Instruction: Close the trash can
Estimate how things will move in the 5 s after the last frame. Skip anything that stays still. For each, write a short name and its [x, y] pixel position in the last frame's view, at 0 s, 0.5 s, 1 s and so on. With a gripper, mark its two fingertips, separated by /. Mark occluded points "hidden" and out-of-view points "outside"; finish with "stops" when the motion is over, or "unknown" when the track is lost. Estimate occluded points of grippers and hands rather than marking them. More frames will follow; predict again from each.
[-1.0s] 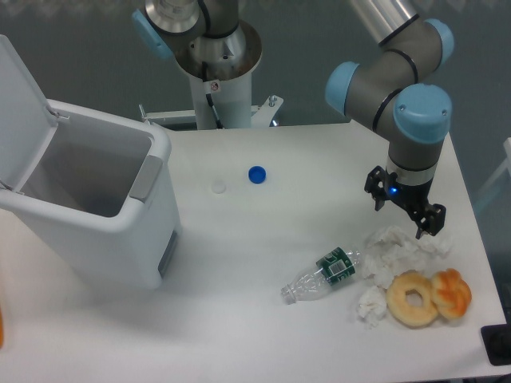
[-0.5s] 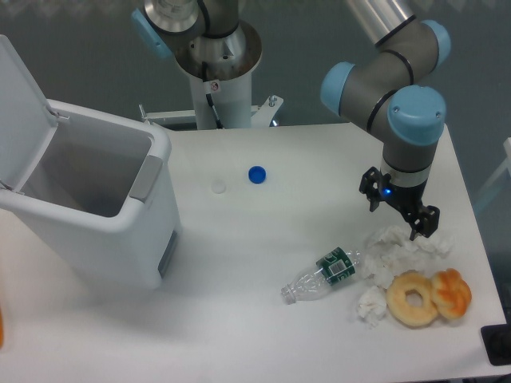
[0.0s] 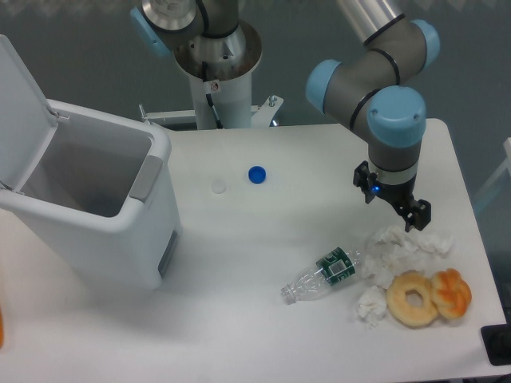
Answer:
gripper: [410, 224]/[373, 198] [382, 218]/[338, 200] [331, 159]/[282, 145] [265, 85]/[213, 68] [188, 51]/[131, 31] [136, 46]/[77, 20] [90, 60]/[26, 30] [41, 65]/outside [22, 61]/outside [24, 77]/outside [45, 82]/outside

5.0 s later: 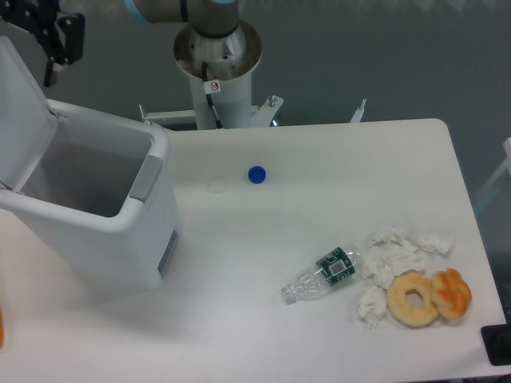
white trash can lid: [10, 115] [15, 116] [27, 122] [42, 132] [57, 143] [64, 150] [71, 156] [73, 160] stops
gripper: [45, 82]/outside [61, 88]/outside [93, 95]/[28, 74] [123, 122]/[58, 105] [150, 142]/[87, 129] [165, 162]/[102, 150] [176, 173]/[116, 162] [184, 178]/[126, 167] [185, 183]/[127, 173] [186, 186]/[128, 176] [201, 180]/[139, 170]

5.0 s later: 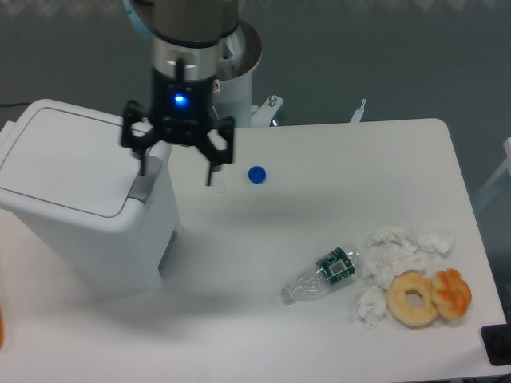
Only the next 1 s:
gripper: [201, 180]/[139, 170] [303, 206]/[248, 193] [377, 227]/[329, 209]

